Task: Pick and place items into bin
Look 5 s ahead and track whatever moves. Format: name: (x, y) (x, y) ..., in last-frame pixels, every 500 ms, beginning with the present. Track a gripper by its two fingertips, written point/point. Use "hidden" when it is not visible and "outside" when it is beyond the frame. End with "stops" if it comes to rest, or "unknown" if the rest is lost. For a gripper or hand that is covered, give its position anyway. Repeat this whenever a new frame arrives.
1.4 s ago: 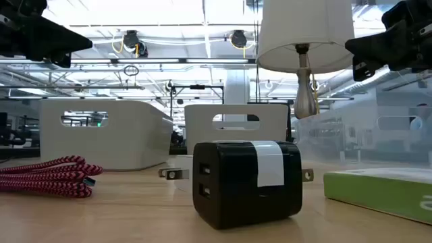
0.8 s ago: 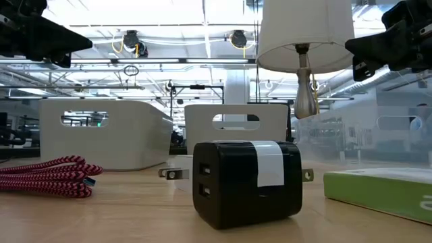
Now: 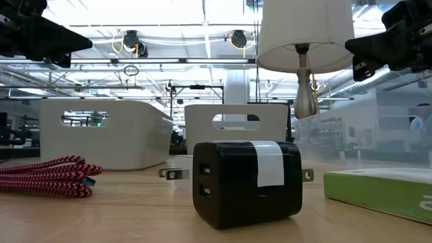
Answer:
robot's left gripper: (91, 44)/(88, 42) (91, 44)/(88, 42) (91, 44)/(88, 42) (91, 44)/(88, 42) (91, 44)/(88, 42) (91, 44)/(88, 42) (92, 41)/(89, 39) (94, 30)/(91, 26) (94, 30)/(94, 29) (87, 38)/(85, 38) (89, 77)/(61, 65)
robot's right gripper: (346, 52)/(346, 52) (346, 52)/(346, 52) (346, 52)/(346, 52) (346, 52)/(346, 52) (346, 52)/(346, 52) (346, 52)/(346, 52) (345, 51)/(345, 51) (345, 49)/(345, 49) (346, 32)/(346, 32) (332, 48)/(332, 48) (341, 38)/(339, 41)

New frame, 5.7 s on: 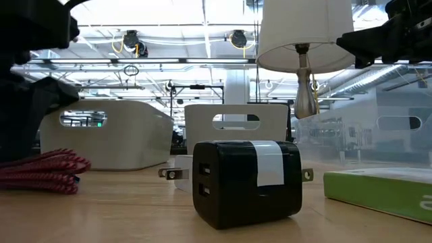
red braided cable: (39, 173) (27, 176) (74, 130) (120, 84) (114, 108) (109, 115) hidden hidden hidden hidden hidden
robot's left gripper: (15, 184)/outside outside (98, 14)/(96, 12) (155, 57)/(156, 57) (132, 111)/(133, 111) (130, 117)/(134, 115) (128, 65)/(118, 48) outside outside outside outside

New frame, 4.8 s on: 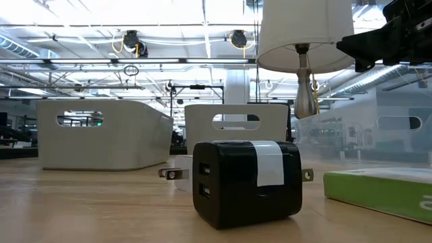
white plastic bin: (104, 134) (104, 134) (104, 134) (103, 134) (101, 134) (101, 134) (101, 134) (101, 134) (84, 134) (75, 134) (77, 134)
robot's left gripper: outside outside (141, 54)/(143, 51) (129, 101)/(132, 100) (119, 105)/(124, 103) (119, 94)/(120, 87) (79, 97)/(53, 92) (65, 117)/(47, 116) (67, 134)/(67, 134) (38, 135)/(38, 135) (39, 136)/(34, 136)

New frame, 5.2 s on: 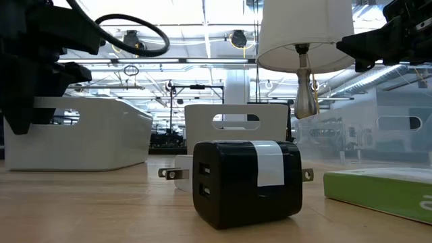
black cable: hidden hidden hidden hidden hidden (100, 45) (77, 98) hidden hidden hidden hidden
robot's left gripper: (43, 136)/(24, 137) (71, 94)/(34, 81) outside outside outside (82, 63)/(81, 63) (74, 107)/(73, 107) (79, 105)/(74, 107) (144, 1)/outside outside outside

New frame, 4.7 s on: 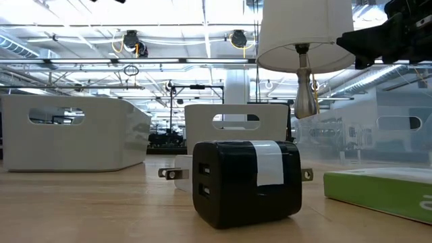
black USB wall charger: (248, 184) (248, 184) (248, 184) (248, 184) (248, 184) (248, 184) (247, 181) (246, 180) (246, 182) (234, 126) (217, 54)
robot's left gripper: outside (119, 16)/(118, 15) (134, 37)/(132, 36) (136, 53)/(135, 52) (137, 52)/(135, 52) (137, 53)/(135, 53) (137, 53)/(135, 54) stops
robot's right gripper: (342, 37)/(338, 41) (337, 35)/(333, 38) (298, 1)/(288, 10) outside outside/(214, 26) outside/(204, 16) (248, 43)/(207, 80) (249, 92)/(215, 103) (249, 150)/(212, 145) (240, 143)/(216, 142) outside/(203, 6)

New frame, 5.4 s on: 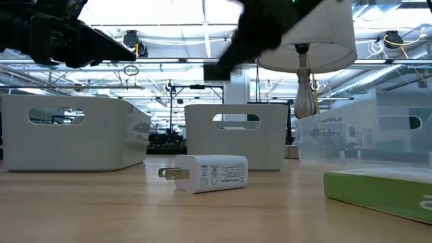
white plastic bin: (236, 137) (236, 137) (236, 137) (236, 137) (236, 137) (236, 137) (244, 138) stops
white wall charger: (207, 173) (207, 173) (207, 173) (207, 173) (207, 173) (207, 173) (222, 176) (226, 176) stops
robot's right gripper: (218, 72)/(219, 74) (224, 131)/(225, 131) (224, 131)/(226, 131) (223, 41)/(220, 55) (202, 38)/(189, 59) (208, 102)/(181, 112) (216, 96)/(185, 107) (223, 94)/(193, 102) (227, 139)/(198, 137) (236, 168)/(209, 161) (227, 139)/(205, 140)

